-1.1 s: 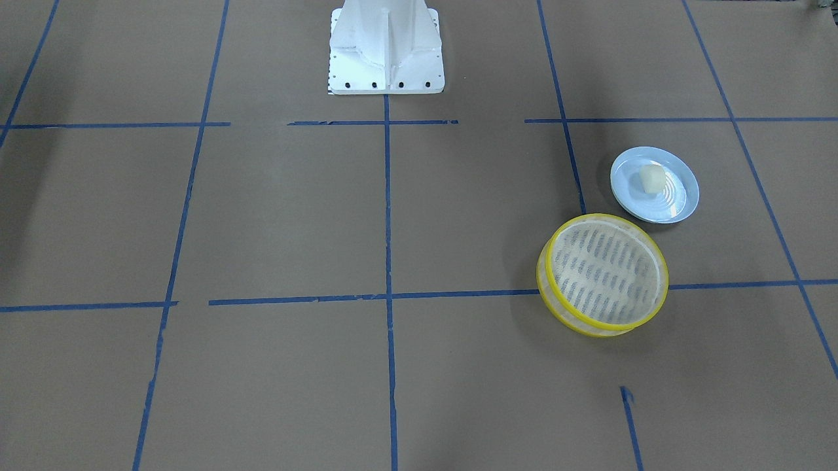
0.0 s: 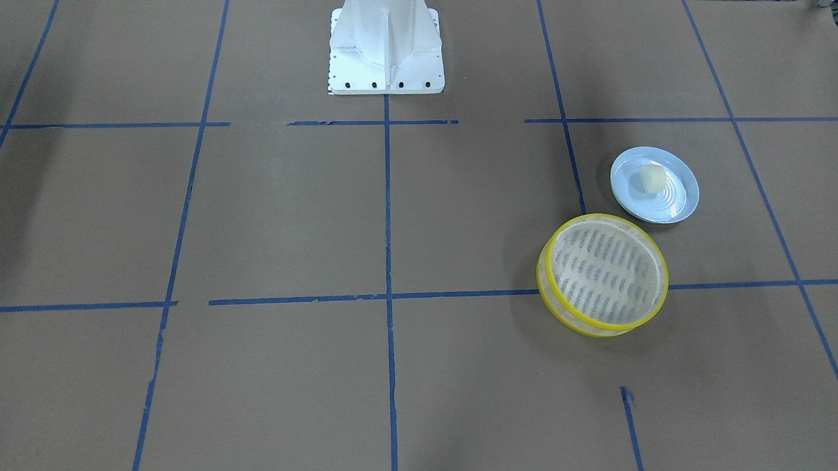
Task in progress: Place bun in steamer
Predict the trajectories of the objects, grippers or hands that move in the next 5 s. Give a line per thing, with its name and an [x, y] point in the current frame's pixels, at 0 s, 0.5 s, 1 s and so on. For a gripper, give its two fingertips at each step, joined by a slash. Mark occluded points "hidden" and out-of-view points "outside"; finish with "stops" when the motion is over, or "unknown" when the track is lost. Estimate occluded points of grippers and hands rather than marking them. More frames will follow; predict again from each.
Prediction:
white bun: [652, 178] [652, 178] [652, 178] [652, 178] [652, 178] [652, 178] [652, 179] [650, 184] [637, 204] [625, 225] [615, 243]
robot's left gripper: outside outside/[830, 168] [757, 188]/[715, 187] [692, 181]/[652, 184] [678, 181]/[638, 184] [671, 182]/[633, 183] [664, 183]/[635, 184] [653, 183]/[639, 183] [645, 177]/[633, 177] [624, 207]/[610, 207] [614, 249]/[600, 250]

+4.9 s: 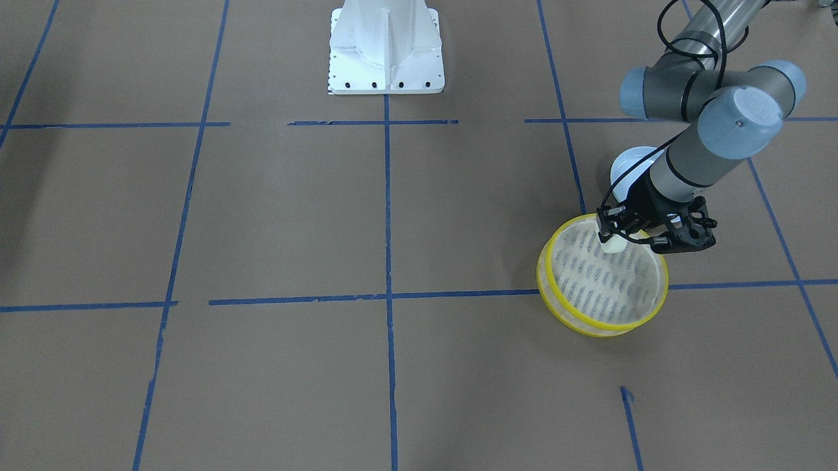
white bun: [615, 239] [614, 253] [609, 259] [603, 260] stops
robot's left gripper: [614, 239]/[600, 240] [611, 262]/[597, 263] [609, 266]/[593, 267] [605, 263]/[588, 265] [605, 262]/[584, 264] [669, 263]/[623, 267] outside/[787, 224] outside outside outside outside

